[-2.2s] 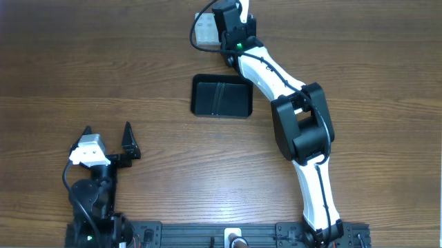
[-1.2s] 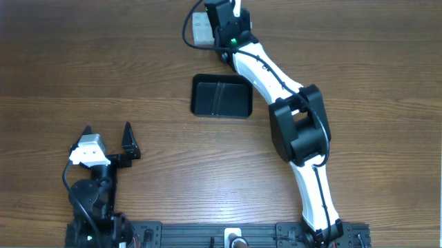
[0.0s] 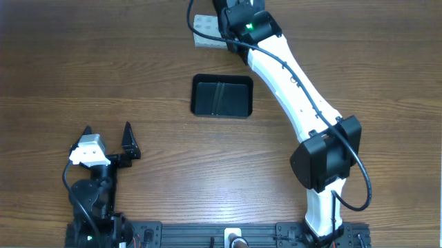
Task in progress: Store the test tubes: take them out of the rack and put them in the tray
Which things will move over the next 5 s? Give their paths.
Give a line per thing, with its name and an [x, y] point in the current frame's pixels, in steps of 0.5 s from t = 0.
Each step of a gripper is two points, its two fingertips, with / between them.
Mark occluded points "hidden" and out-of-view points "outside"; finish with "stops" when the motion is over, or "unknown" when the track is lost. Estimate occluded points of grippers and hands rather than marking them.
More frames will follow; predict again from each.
clear test tube: hidden [229, 83] [227, 93] [227, 100] [229, 102] [233, 102] [235, 101] stops
robot's right gripper: [242, 8]/[245, 7] [233, 60]/[236, 60] [227, 77]/[229, 78] [230, 86]/[232, 86] [230, 91]/[233, 91] [230, 93]/[236, 93] [223, 48]/[245, 50] [230, 4]/[263, 9] [223, 7]/[255, 7] [222, 12]/[251, 10] [223, 15]/[249, 13]

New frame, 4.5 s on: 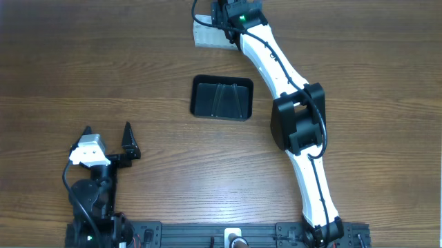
clear test tube: hidden hidden hidden hidden hidden hidden hidden [236, 66] [240, 83] [240, 94] [241, 99]
robot's right gripper: [222, 12]/[251, 10] [223, 15]/[249, 13] [230, 15]/[240, 14] [235, 14]/[237, 14] [235, 12]/[237, 12] outside outside [240, 46]/[243, 46] [244, 64]/[246, 65] [244, 77]/[247, 78] [246, 89]/[248, 89]

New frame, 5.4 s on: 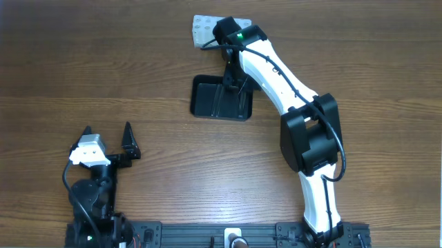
clear test tube: [242, 103] [239, 106] [232, 108] stops
robot's right gripper: [245, 89]/[248, 89] [238, 92]/[249, 93] [234, 91]/[255, 92] [228, 61]/[264, 57] [242, 39]/[285, 33] [303, 74]/[355, 72] [319, 66]/[373, 61] [323, 74]/[373, 77] [320, 97]/[364, 102] [325, 117]/[367, 123] [323, 125]/[364, 131]

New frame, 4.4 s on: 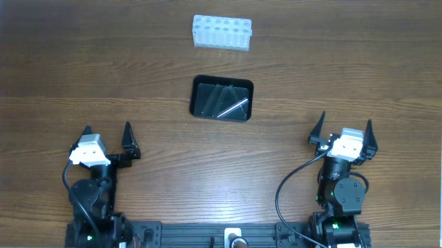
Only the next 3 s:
robot's right gripper: [326, 113]/[368, 120] [323, 125]/[364, 131] [319, 126]/[359, 130] [305, 126]/[342, 127] stops

